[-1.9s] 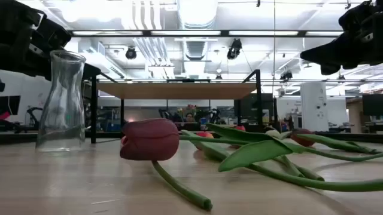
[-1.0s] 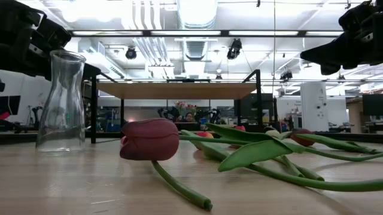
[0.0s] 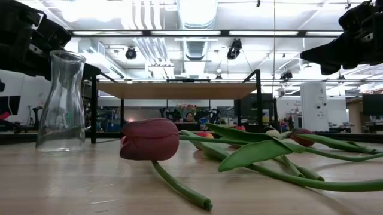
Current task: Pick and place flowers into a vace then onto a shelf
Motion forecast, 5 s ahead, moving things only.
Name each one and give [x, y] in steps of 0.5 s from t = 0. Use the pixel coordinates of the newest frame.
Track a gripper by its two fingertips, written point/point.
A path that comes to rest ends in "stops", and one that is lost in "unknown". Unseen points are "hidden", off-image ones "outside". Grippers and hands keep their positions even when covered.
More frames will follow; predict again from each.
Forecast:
robot's right gripper: [300, 58]/[300, 58] [300, 58]/[300, 58] [300, 58]/[300, 58] [300, 58]/[300, 58] [299, 51]/[299, 51] [298, 31]/[298, 31] [286, 36]/[285, 42] [301, 78]/[308, 86] [325, 128]/[332, 129] [335, 152]/[342, 149] [338, 151]/[339, 150]

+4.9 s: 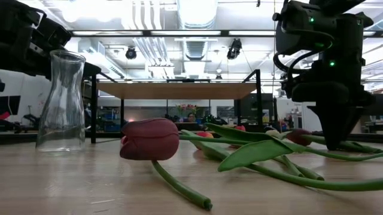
dark red tulip: [329, 142] [323, 130] [309, 98] [297, 39] [302, 6] hidden hidden hidden hidden hidden hidden
robot's right gripper: [337, 151]/[340, 150] [340, 147]/[340, 147] [313, 108]/[313, 108] [287, 36]/[288, 36] outside outside outside outside outside outside outside

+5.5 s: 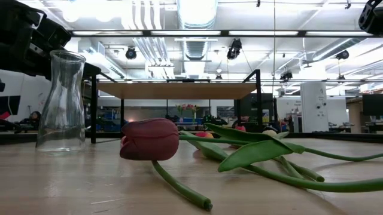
robot's right gripper: outside outside outside outside outside outside outside outside outside [228, 7]/[237, 24] [247, 79]/[261, 83]

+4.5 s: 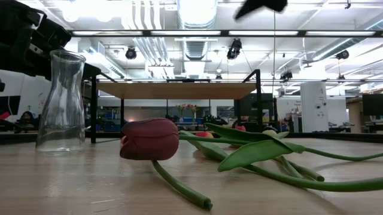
cream white tulip: [284, 153] [284, 153] [284, 153] [284, 153] [285, 153] [289, 154] [280, 136] [268, 110] [254, 65] [262, 23] [320, 11]
burgundy tulip: [230, 144] [230, 144] [230, 144] [230, 144] [230, 144] [231, 143] [265, 141] [298, 138] [297, 140] [299, 148] [299, 148]
bright pink tulip: [263, 149] [263, 149] [263, 149] [263, 149] [264, 149] [267, 150] [270, 148] [273, 146] [275, 149] stops
red-orange tulip: [260, 165] [260, 165] [260, 165] [260, 165] [260, 165] [260, 165] [261, 162] [262, 158] stops
robot's right gripper: [228, 7]/[237, 24] [247, 79]/[261, 83] [259, 108]/[273, 107] [263, 127]/[280, 125] [264, 147]/[282, 145] [270, 149]/[282, 148] [280, 145]/[281, 145] [256, 113]/[256, 113] [229, 65]/[229, 65] outside outside

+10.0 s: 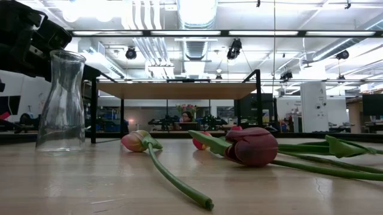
burgundy tulip: [299, 148] [299, 148] [299, 148] [299, 148] [299, 148] [299, 148] [299, 148] [299, 147] [288, 93] [320, 36] [358, 13]
robot's right gripper: outside outside outside [290, 28]/[261, 35] [294, 120]/[267, 109] [296, 161]/[271, 144] [293, 156]/[272, 144] [284, 151]/[280, 149] [275, 117]/[275, 117] outside outside

